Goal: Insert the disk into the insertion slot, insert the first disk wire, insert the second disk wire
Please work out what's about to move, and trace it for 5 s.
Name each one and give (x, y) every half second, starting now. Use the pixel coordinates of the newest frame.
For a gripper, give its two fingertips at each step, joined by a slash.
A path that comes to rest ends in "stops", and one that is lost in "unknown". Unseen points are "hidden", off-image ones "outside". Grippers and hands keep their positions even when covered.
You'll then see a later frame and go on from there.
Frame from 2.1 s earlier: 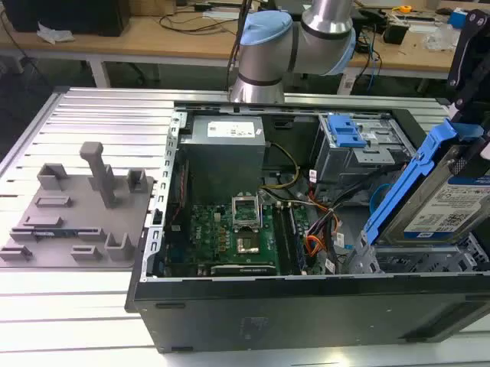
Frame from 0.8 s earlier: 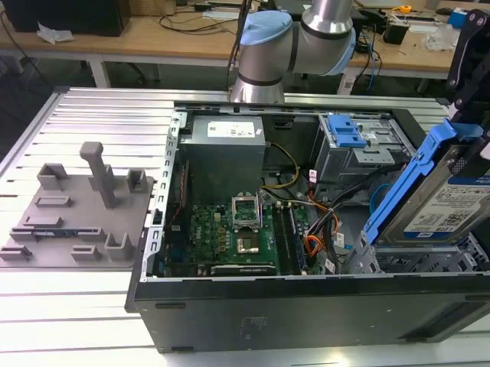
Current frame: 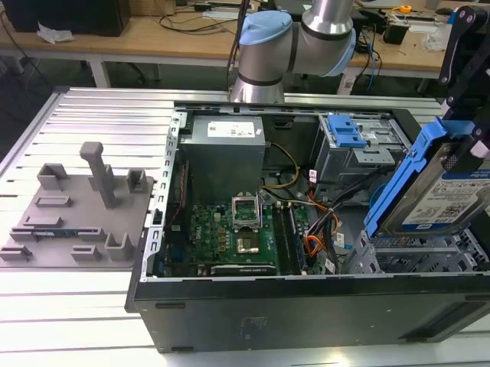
hard disk in blue caddy: (441, 183) (442, 184) (443, 185) (443, 184) (444, 184) (444, 183) (447, 183) stops
gripper: (441, 147)/(457, 169) (441, 148)/(457, 170) (444, 149)/(459, 171) (445, 149)/(459, 170) (443, 149)/(457, 170) (444, 149)/(459, 170) (444, 148)/(459, 170) (445, 147)/(461, 168) (453, 146)/(469, 167) (451, 146)/(467, 166) (449, 149)/(464, 169)

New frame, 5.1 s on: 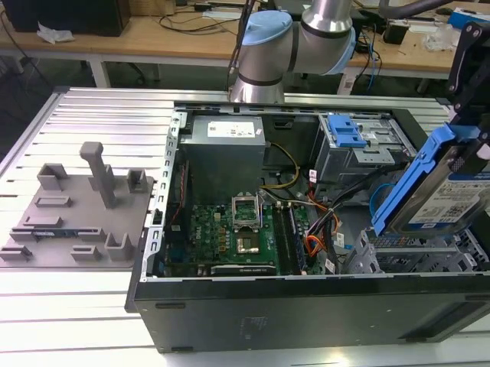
hard disk in blue caddy: (449, 185) (449, 186) (449, 186) (449, 187) (448, 188) (448, 189) (446, 190) (445, 192) (444, 194) stops
gripper: (448, 150)/(464, 170) (447, 152)/(462, 172) (447, 152)/(462, 172) (447, 153)/(462, 173) (446, 154)/(461, 174) (445, 155)/(460, 175) (444, 157)/(459, 177) (443, 159)/(457, 179) (441, 161)/(455, 182) (440, 164)/(453, 184) (437, 168)/(450, 188)

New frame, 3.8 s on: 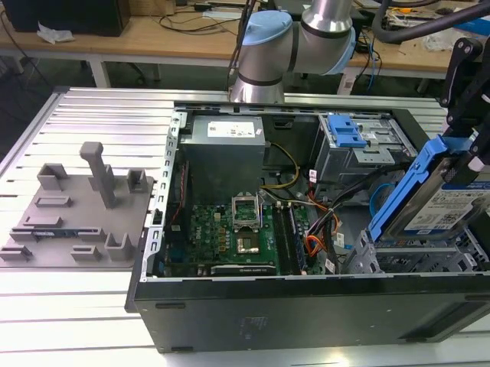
hard disk in blue caddy: (444, 193) (443, 195) (441, 196) (440, 197) (439, 199) (439, 198) (439, 198) (437, 201) (435, 205) (433, 208) (431, 212)
gripper: (442, 161)/(456, 181) (440, 163)/(454, 183) (438, 166)/(452, 187) (436, 169)/(449, 189) (435, 168)/(448, 188) (435, 166)/(448, 186) (436, 166)/(450, 187) (440, 167)/(454, 188) (438, 171)/(451, 191) (435, 176)/(448, 196) (431, 182)/(444, 202)

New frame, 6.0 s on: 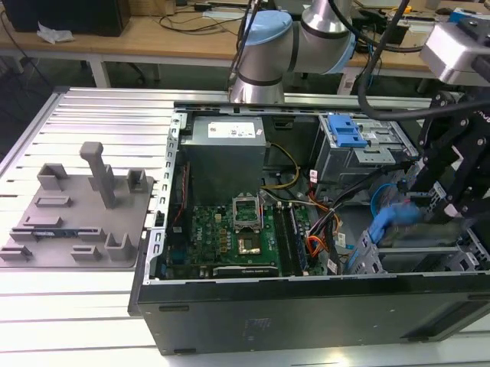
hard disk in blue caddy: (410, 248) (404, 258) (400, 265) stops
gripper: (421, 197)/(433, 217) (423, 184)/(441, 215) (431, 173)/(451, 204) (432, 171)/(452, 202) (432, 171)/(452, 201) (432, 171)/(452, 201) (422, 171)/(441, 201) (419, 171)/(437, 201) (422, 172)/(440, 202) stops

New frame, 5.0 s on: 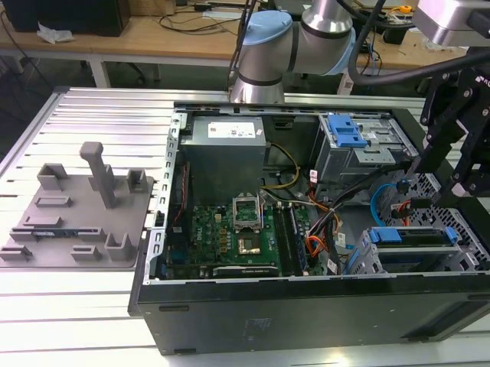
gripper: (424, 173)/(443, 204) (424, 174)/(443, 204) (425, 175)/(444, 205) (430, 185)/(452, 215) (432, 188)/(455, 216) (422, 173)/(444, 196) (436, 165)/(458, 187) (454, 167)/(478, 189) (454, 170)/(476, 192) (441, 160)/(460, 179) (429, 158)/(447, 176)

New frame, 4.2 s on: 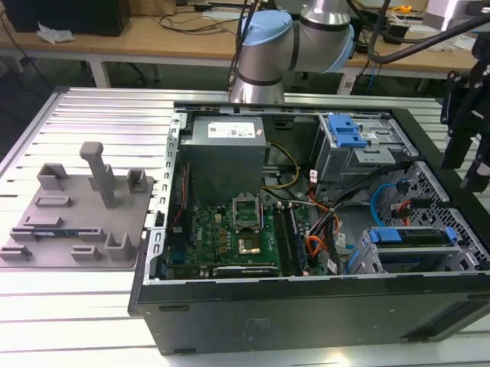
gripper: (449, 167)/(470, 188) (436, 157)/(455, 175) (425, 161)/(443, 179) (422, 167)/(438, 185) (417, 174)/(432, 193) (417, 183)/(425, 193) (420, 188)/(428, 197) (421, 193)/(430, 201) (421, 195)/(429, 203) stops

